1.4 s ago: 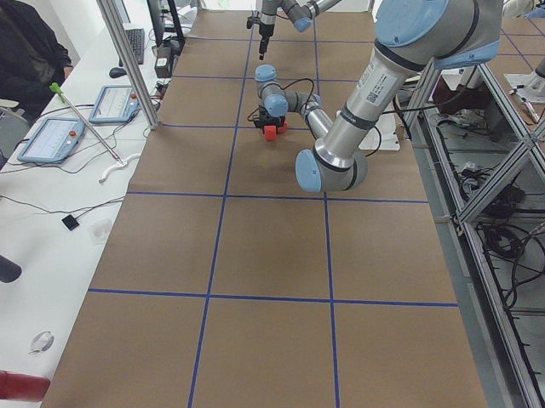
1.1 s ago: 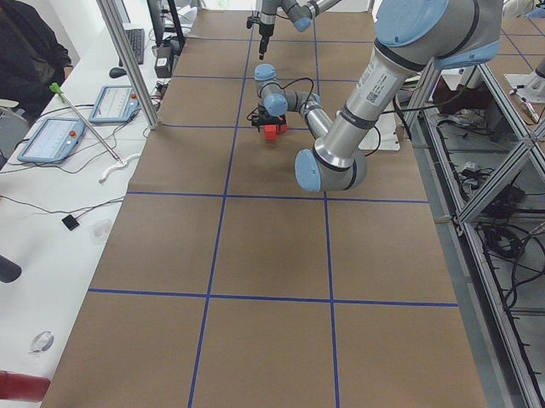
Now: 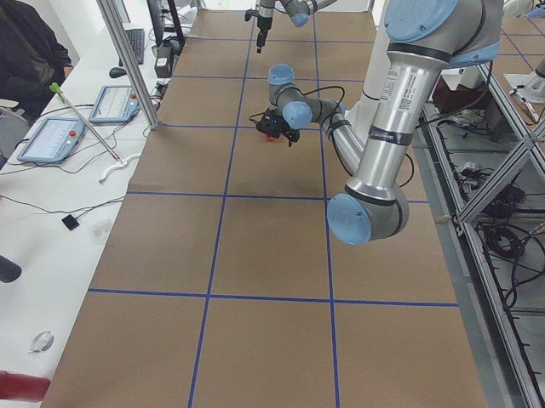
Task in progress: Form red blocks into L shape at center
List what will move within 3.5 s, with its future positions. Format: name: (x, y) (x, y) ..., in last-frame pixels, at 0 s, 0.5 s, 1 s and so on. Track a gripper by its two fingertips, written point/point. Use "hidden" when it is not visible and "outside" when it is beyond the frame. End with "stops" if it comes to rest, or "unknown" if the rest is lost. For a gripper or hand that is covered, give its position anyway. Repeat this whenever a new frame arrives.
robot's left gripper: (290, 148)/(271, 139) (286, 184)/(272, 167) (273, 228)/(267, 203) (264, 266)/(264, 238) (266, 272)/(266, 242) (261, 266)/(261, 237) stops
robot's right gripper: (259, 54)/(263, 48) (260, 38)/(263, 32) (270, 26)/(271, 19) (275, 15)/(275, 8) stops

